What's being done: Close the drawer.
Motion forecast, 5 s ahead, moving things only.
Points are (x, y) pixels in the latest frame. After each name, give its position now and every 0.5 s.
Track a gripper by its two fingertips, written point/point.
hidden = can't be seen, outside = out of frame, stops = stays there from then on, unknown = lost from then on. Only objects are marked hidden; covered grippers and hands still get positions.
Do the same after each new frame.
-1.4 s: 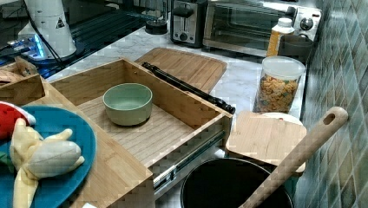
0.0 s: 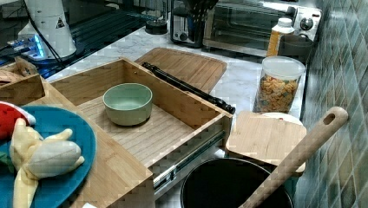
wooden drawer with black handle: (138, 118) (138, 118) (138, 118) (138, 118) (138, 118) (137, 118) (135, 120) (126, 124) (101, 137) (65, 157) (57, 161)
green bowl: (128, 104) (128, 104) (128, 104) (128, 104) (128, 104) (127, 104) (124, 106) (114, 110) (102, 115) hidden hidden
black robot gripper: (194, 21)/(199, 22) (199, 40)/(203, 41) (203, 58)/(208, 59) (207, 77)/(212, 78) (196, 85)/(201, 86) (183, 89)/(188, 91) (183, 91)/(188, 93) (177, 95)/(182, 96) (155, 107)/(159, 109) (120, 126)/(125, 129) (113, 130)/(118, 133)

